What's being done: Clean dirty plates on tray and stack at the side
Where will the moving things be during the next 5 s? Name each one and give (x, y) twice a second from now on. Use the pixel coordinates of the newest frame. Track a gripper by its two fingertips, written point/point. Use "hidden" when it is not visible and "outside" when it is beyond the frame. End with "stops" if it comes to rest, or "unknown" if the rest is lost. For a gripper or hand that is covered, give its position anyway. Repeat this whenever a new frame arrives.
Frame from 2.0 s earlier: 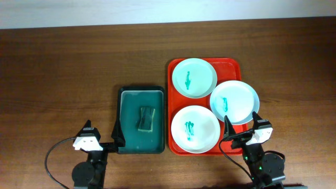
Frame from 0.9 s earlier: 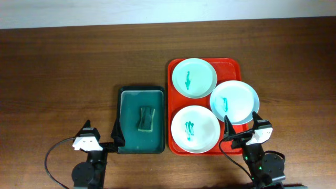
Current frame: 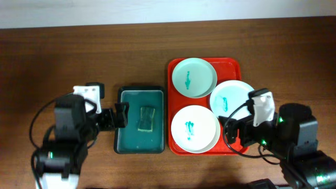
white plate: (195, 129) (195, 129) (195, 129) (195, 129) (195, 129) (195, 129) (194, 127) (193, 124) (194, 122) (193, 122) (190, 121)
green and yellow sponge: (146, 119) (146, 119) (146, 121) (144, 126) (144, 129) (148, 110) (173, 123) (187, 129) (194, 125) (177, 120) (169, 117)
robot's left gripper: (100, 105)/(127, 104) (136, 124)/(148, 126) (140, 119)/(155, 121) (139, 114)/(150, 115) (145, 128)/(145, 128) (150, 105)/(150, 105) (187, 117)/(187, 117) (181, 123)/(181, 123) (203, 126)/(203, 126) (178, 117)/(178, 117) (160, 111)/(160, 111)
robot's right gripper: (219, 118)/(245, 108) (211, 118)/(222, 116) (211, 118)/(222, 116) (211, 118)/(222, 116) (214, 126)/(227, 128) (215, 127)/(219, 128) (215, 128)/(215, 128) stops

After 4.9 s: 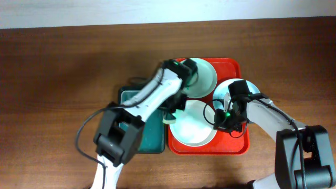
white plate: (193, 123) (178, 116) (163, 109) (151, 107) (149, 106) (150, 103) (169, 90) (224, 88) (296, 106) (287, 110) (287, 110)
light blue plate: (237, 100) (237, 100) (237, 100) (237, 100) (237, 100) (237, 100) (237, 100) (237, 100) (237, 100) (236, 101) (229, 110)
green and yellow sponge: (169, 117) hidden hidden (143, 115) hidden hidden hidden (143, 115) stops
robot's left gripper: (171, 114)/(171, 114) (135, 118)/(144, 118) (103, 98)/(130, 91) (93, 105)/(121, 96) stops
robot's right gripper: (215, 128)/(215, 128) (215, 129)/(215, 129) (203, 102)/(203, 102) (176, 99)/(176, 99) (173, 99)/(173, 99) (173, 99)/(173, 98) (178, 104)/(178, 104) (270, 89)/(270, 89) (298, 126)/(303, 134) (262, 90)/(274, 94) (259, 113)/(259, 113)

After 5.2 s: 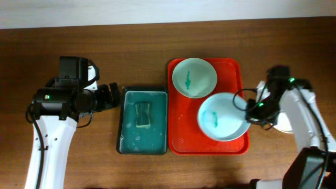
light blue plate: (224, 117) (202, 128) stops
green and yellow sponge: (143, 115) (143, 115) (143, 117) (144, 119) (145, 118) (145, 119) (153, 114) (188, 123) (198, 131) (189, 127) (191, 129)
robot's left gripper: (93, 105)/(120, 96) (96, 102)/(122, 92) (139, 124)/(146, 123) (138, 111)/(146, 111) (136, 112)/(151, 112) (144, 112)/(144, 112) (149, 104)/(149, 104) (194, 119)/(194, 119) (203, 127)/(203, 127) (180, 116)/(180, 116) (193, 126)/(193, 126)
robot's right gripper: (249, 120)/(249, 120) (229, 111)/(237, 112) (231, 111)/(239, 112) (231, 111)/(239, 112) (231, 112)/(239, 113) (239, 114)/(246, 116) (230, 121)/(236, 123) (224, 127)/(227, 128) (225, 127)/(225, 127) (221, 128)/(221, 128) (224, 129)/(224, 129)

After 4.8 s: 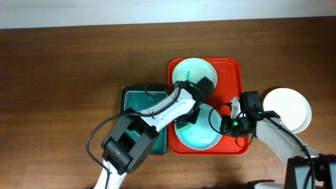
light blue plate: (198, 127) (203, 130) (200, 127) (198, 120) (196, 114) (192, 108) (177, 105) (162, 102) (151, 100) (151, 100) (166, 100)
green and yellow sponge: (183, 124) (202, 136) (187, 127) (171, 123) (154, 118) (141, 115) stops
robot's left gripper: (182, 119)/(182, 119) (205, 132)/(205, 132) (186, 122)/(186, 122) (183, 110)/(183, 110) (135, 113)/(147, 112) (100, 91)/(129, 84) (96, 97)/(125, 90) stops
robot's right gripper: (221, 129)/(221, 129) (225, 129)/(225, 129) (222, 130)/(222, 130) (223, 131)/(223, 131) (224, 132)/(224, 132) (207, 108)/(207, 108) (172, 101)/(172, 101) (171, 97)/(171, 97) (172, 96)/(172, 96) (172, 96)/(172, 96) (188, 97)/(188, 97)

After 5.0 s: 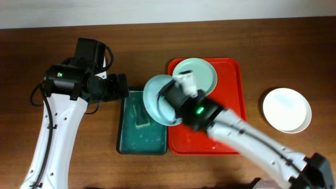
light blue plate: (166, 100) (275, 83) (287, 109) stops
pale green plate: (194, 78) (194, 78) (194, 78) (194, 80) (198, 93) (205, 113) (207, 119) stops
green and yellow sponge: (141, 115) (141, 115) (141, 115) (141, 115) (141, 115) (141, 115) (141, 115) (142, 117) (145, 119) (150, 123) (155, 111)
robot's left gripper: (96, 97)/(125, 90) (96, 97)/(125, 90) (96, 97)/(125, 90) (96, 97)/(125, 90) (96, 97)/(125, 90) (97, 97)/(126, 90) (135, 127)/(149, 125) (134, 118)/(155, 116) (146, 107)/(148, 107) (154, 118)/(154, 118) (154, 99)/(154, 99)
robot's right gripper: (188, 97)/(188, 97) (293, 102)/(293, 102) (283, 100)/(289, 110) (213, 76)/(224, 75) (234, 97)/(235, 97) (228, 126)/(233, 128) (235, 113)/(242, 113) (234, 114)/(241, 115) (234, 114)/(241, 115) (235, 115)/(242, 116) (230, 115)/(238, 117)

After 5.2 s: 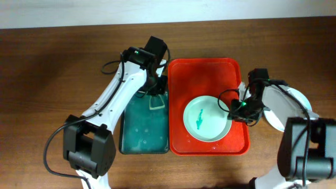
pale green plate: (207, 119) (207, 119) (205, 119) (205, 118) (205, 117) (206, 117) (205, 117) (207, 118) (200, 120) (151, 113) (147, 100)
green and yellow sponge: (156, 102) (204, 115) (203, 123) (201, 123) (200, 120) (209, 119) (181, 113) (147, 114) (146, 118) hidden hidden
robot's left gripper: (157, 93)/(157, 93) (214, 109)/(214, 109) (187, 110)/(187, 110) (209, 127)/(209, 127) (193, 107)/(193, 107) (214, 116)/(214, 116) (188, 102)/(188, 102) (144, 114)/(145, 114) (111, 90)/(140, 88) (89, 94)/(120, 88) (89, 94)/(120, 88)
robot's right gripper: (228, 118)/(234, 119) (228, 121)/(228, 121) (225, 122)/(225, 122) (227, 123)/(227, 123) (226, 123)/(226, 123) (227, 123)/(227, 123) (227, 123)/(227, 123) (227, 124)/(227, 124) (228, 119)/(228, 119) (174, 106)/(174, 106) (172, 97)/(172, 97)

